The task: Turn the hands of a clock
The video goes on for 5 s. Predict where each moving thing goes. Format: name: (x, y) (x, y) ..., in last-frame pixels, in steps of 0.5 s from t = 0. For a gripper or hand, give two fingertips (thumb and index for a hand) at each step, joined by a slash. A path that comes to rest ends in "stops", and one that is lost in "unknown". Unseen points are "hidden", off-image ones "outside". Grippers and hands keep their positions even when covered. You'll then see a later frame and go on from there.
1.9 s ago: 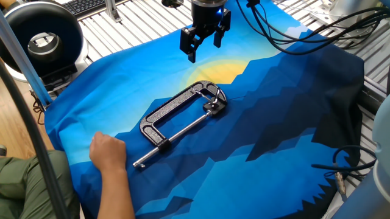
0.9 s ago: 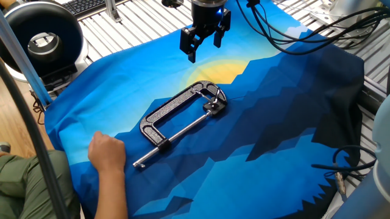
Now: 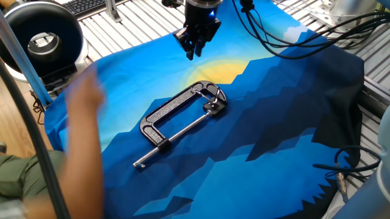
human hand: (78, 81)/(93, 65) outside outside outside outside (46, 103)/(54, 95) (56, 141)/(61, 134) (59, 145)/(62, 138) stops
gripper: (190, 57)/(191, 57) (188, 57)/(189, 56) (194, 59)/(195, 59) (201, 62)/(201, 62) (203, 65)/(203, 65) (203, 65)/(203, 65) (202, 65)/(202, 65) (199, 64)/(199, 64) (197, 65)/(198, 65) stops

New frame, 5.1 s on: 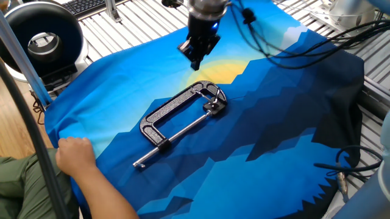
metal clock hand: (203, 96) (203, 96) (203, 96) (203, 96) (203, 96) (203, 96) (204, 95) (208, 94) (212, 92) (215, 93) (219, 93)
gripper: (192, 68)/(192, 68) (183, 81)/(183, 81) (180, 88)/(181, 88) (186, 94)/(186, 94) (188, 100)/(189, 100) (192, 102)/(192, 101) (196, 99)/(197, 99) (201, 96)/(201, 95) (205, 93)/(206, 92) (210, 90)/(210, 90) (214, 89)/(215, 89)

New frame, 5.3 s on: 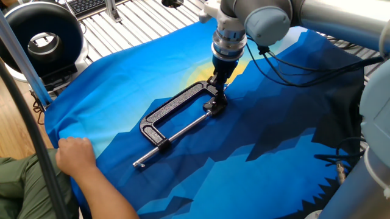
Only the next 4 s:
metal clock hand: (222, 93) (224, 94) (226, 96) (228, 97) stops
gripper: (217, 90)/(217, 90) (221, 90)/(221, 90) (225, 91)/(225, 91) (229, 93)/(229, 93) (229, 94)/(230, 93) (223, 87)/(223, 87) (213, 79)/(213, 79) (200, 75)/(200, 75) (199, 69)/(200, 68)

